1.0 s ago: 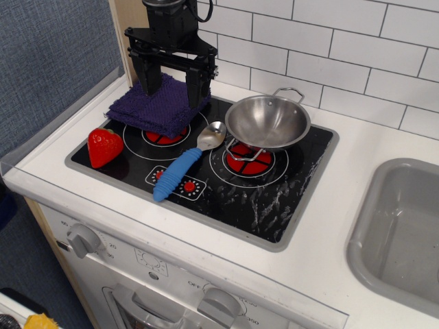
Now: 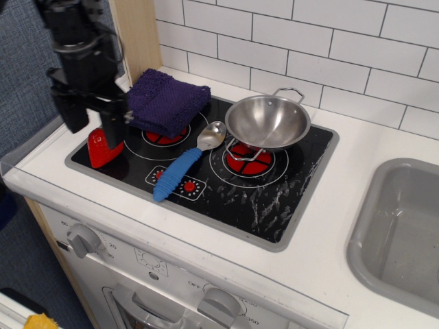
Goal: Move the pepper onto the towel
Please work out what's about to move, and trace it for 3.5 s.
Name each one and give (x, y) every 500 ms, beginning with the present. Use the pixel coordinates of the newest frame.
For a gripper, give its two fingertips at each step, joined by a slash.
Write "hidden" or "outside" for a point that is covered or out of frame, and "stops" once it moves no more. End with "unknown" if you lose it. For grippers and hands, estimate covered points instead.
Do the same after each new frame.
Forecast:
red toy strawberry: (104, 147) (104, 147) (104, 147) (100, 102) (134, 73) (145, 87) (153, 90) (153, 90)
black robot gripper: (79, 130)/(113, 146) (77, 140)/(111, 159) (86, 145)/(121, 158) (83, 101)/(118, 113) (118, 73)/(151, 83) (127, 81)/(160, 90) (130, 87)/(163, 98) (124, 61)/(161, 74)

